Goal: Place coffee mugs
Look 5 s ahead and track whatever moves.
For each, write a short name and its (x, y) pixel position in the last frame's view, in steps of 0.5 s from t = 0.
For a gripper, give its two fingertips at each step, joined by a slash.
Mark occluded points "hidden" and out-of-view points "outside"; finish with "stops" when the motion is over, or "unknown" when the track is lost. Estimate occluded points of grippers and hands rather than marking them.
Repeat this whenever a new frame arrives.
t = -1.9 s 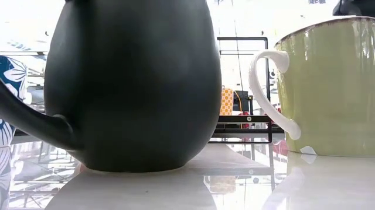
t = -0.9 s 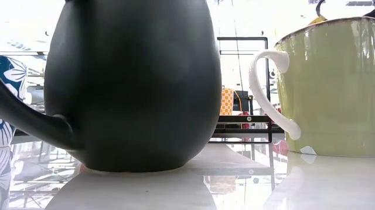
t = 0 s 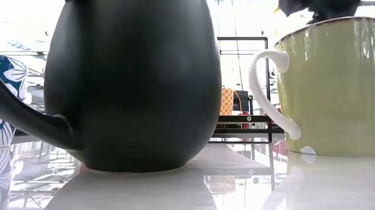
pink mug: hidden (269, 63) (242, 79) (228, 83) (224, 89) (222, 94) (222, 97) (221, 99) (220, 101) stops
right gripper: (322, 50)/(327, 48) (277, 48)/(281, 46) (240, 68)/(244, 65) (222, 74)/(225, 71) (218, 78)/(222, 75) (218, 82)/(223, 79) (219, 85)/(223, 81) (219, 86)/(224, 82) (219, 83)/(225, 80) (218, 62)/(225, 63) (222, 43)/(229, 47)

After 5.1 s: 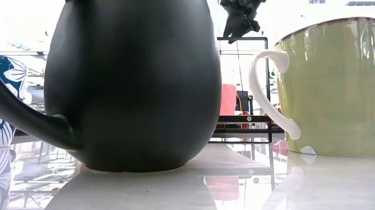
right gripper: (223, 39)/(230, 44) (224, 43)/(230, 47) (224, 50)/(230, 54) (222, 48)/(227, 52) (222, 48)/(227, 52) (223, 47)/(228, 51) (225, 41)/(230, 45) (227, 35)/(233, 39) stops

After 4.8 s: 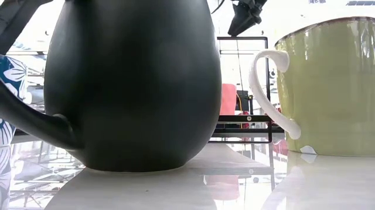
right gripper: (228, 34)/(233, 37) (226, 33)/(231, 37) (225, 32)/(230, 37) (224, 30)/(229, 36) (223, 29)/(228, 34) (223, 30)/(229, 35) (234, 11)/(238, 13) outside outside outside outside

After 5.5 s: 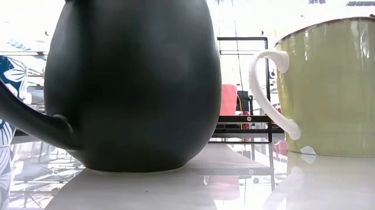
beige floral mug: hidden hidden hidden hidden (273, 74) (244, 83) (233, 94) (231, 95) (228, 98) stops
right gripper: outside outside outside outside (259, 62)/(264, 62) (224, 74)/(229, 72) (218, 78)/(224, 77) (214, 74)/(223, 76) (209, 68)/(221, 74) (206, 58)/(220, 66) (205, 42)/(218, 51)

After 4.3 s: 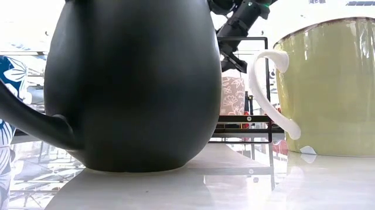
blue and white floral mug: (2, 99) (2, 99) (2, 99) (2, 99) (2, 99) (9, 94) (37, 81) hidden hidden hidden hidden
left gripper: outside outside (4, 51)/(12, 47) (0, 47)/(5, 38) (0, 67)/(3, 58) (11, 72)/(15, 65) (42, 67)/(48, 62) outside outside outside outside
right gripper: (206, 64)/(220, 72) (206, 48)/(218, 57) (206, 33)/(217, 43) (206, 29)/(217, 40) (206, 29)/(217, 40) (210, 32)/(218, 44) (220, 36)/(227, 46) (244, 37)/(251, 44) (258, 35)/(264, 40) (262, 35)/(267, 40) (267, 37)/(271, 43)

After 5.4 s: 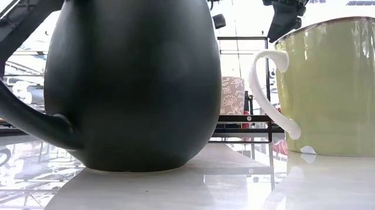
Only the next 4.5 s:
right gripper: (267, 37)/(271, 43) (269, 38)/(272, 44) (270, 38)/(272, 44) (266, 44)/(270, 48) (260, 49)/(266, 52) (257, 51)/(262, 54) (261, 49)/(266, 52) (268, 44)/(274, 47) (274, 39)/(282, 42) (281, 34)/(291, 36)

